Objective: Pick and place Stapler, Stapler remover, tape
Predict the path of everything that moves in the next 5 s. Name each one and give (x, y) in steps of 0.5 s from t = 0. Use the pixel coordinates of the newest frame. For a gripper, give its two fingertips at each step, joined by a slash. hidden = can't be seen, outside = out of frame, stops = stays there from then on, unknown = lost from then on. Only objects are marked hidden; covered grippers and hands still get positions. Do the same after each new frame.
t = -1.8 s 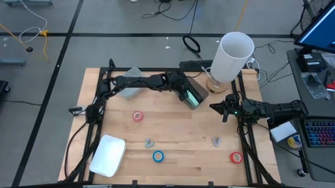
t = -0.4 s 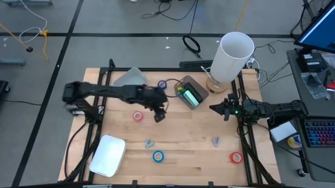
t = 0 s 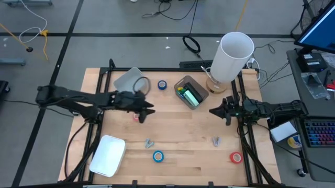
red tape roll: (236, 157) (236, 157) (236, 157) (236, 157) (236, 157) (236, 157) (236, 157) (234, 157) (228, 155) (223, 154) (206, 134)
robot's left gripper: (154, 107)/(156, 111) (143, 110)/(143, 114) (141, 110)/(142, 115) (141, 110)/(142, 115) (141, 110)/(142, 115) (141, 110)/(142, 115) (141, 110)/(142, 115) (141, 110)/(142, 115) (141, 110)/(142, 115) (142, 109)/(142, 113) (142, 106)/(141, 111)
robot's right gripper: (209, 111)/(209, 111) (213, 124)/(213, 124) (229, 144)/(229, 144) (239, 155)/(239, 155) (240, 154)/(240, 154) (240, 154)/(241, 151) (237, 156)/(238, 149) (237, 156)/(239, 150) (236, 153)/(239, 148) (229, 154)/(229, 153) (198, 129)/(198, 129)

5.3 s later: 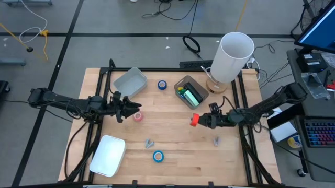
red tape roll: (195, 120) (182, 115) (180, 112) (176, 109) (167, 109) (159, 109) hidden hidden hidden (128, 87) (128, 87)
robot's left gripper: (141, 106)/(140, 109) (151, 105)/(150, 109) (169, 109)/(169, 114) (180, 111)/(180, 116) (180, 119)/(180, 120) (164, 115)/(164, 115) (138, 89)/(139, 90) (129, 81)/(129, 81) (129, 88)/(130, 89) (129, 88)/(132, 89) (133, 85)/(137, 87)
robot's right gripper: (191, 119)/(191, 119) (179, 114)/(179, 114) (177, 107)/(177, 107) (177, 109)/(177, 108) (176, 112)/(177, 111) (182, 133)/(182, 132) (183, 134)/(182, 133) (181, 132)/(181, 131) stops

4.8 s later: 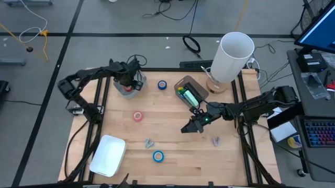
light blue tape roll: (158, 156) (158, 156) (158, 156) (158, 156) (158, 156) (159, 155) (162, 143) (168, 117) (163, 104) (156, 94) hidden
robot's left gripper: (129, 87)/(134, 88) (140, 100)/(142, 104) (149, 128)/(149, 134) (159, 145)/(158, 151) (160, 148)/(159, 154) (159, 148)/(158, 153) (163, 142)/(163, 142) (169, 113)/(169, 114) (174, 99)/(174, 100) (174, 98)/(175, 99) (141, 78)/(142, 78)
robot's right gripper: (181, 132)/(181, 131) (181, 132)/(181, 131) (181, 132)/(181, 131) (183, 134)/(182, 133) (184, 136)/(184, 135) (184, 136)/(183, 134) (184, 136)/(184, 134) (182, 132)/(180, 129) (179, 117)/(177, 111) (178, 109)/(177, 102) (176, 114)/(176, 108)

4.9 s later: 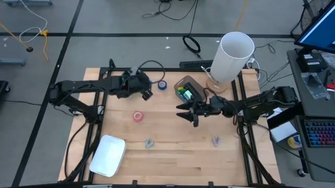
pink tape roll: (138, 116) (138, 116) (138, 116) (138, 116) (138, 116) (138, 116) (138, 116) (138, 116) (138, 116) (147, 110) (136, 77)
robot's left gripper: (145, 80)/(146, 80) (133, 73)/(133, 74) (132, 76)/(132, 76) (133, 78)/(135, 80) (133, 78)/(137, 80) (138, 99)/(138, 103) (138, 107)/(138, 111) (138, 110)/(138, 114) (137, 112)/(138, 116) (147, 107)/(147, 107) (134, 73)/(135, 74)
robot's right gripper: (176, 113)/(176, 107) (180, 126)/(179, 121) stops

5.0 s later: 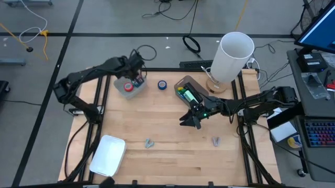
robot's left gripper: (134, 73)/(135, 74) (133, 73)/(133, 74) (132, 77)/(134, 78) (133, 75)/(136, 78) (138, 70)/(143, 73) (161, 75)/(164, 80) (163, 85)/(164, 90) (161, 86)/(163, 91) (161, 87)/(162, 89) (159, 85)/(160, 85) (149, 62)/(150, 62)

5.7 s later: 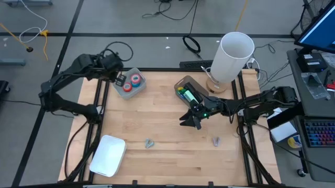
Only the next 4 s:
robot's left gripper: (113, 75)/(114, 76) (128, 86)/(129, 86) (128, 88)/(129, 88) (126, 87)/(128, 89) (126, 82)/(131, 84) (144, 83)/(147, 86) (158, 95)/(160, 100) (160, 97)/(162, 102) (161, 102)/(162, 106)
robot's right gripper: (180, 124)/(179, 120) (179, 123)/(179, 119) (179, 123)/(179, 119) (179, 123)/(179, 119) (179, 123)/(179, 119) (182, 128)/(183, 126) (180, 124)/(182, 121) (186, 134)/(189, 132) (201, 131)/(205, 131)

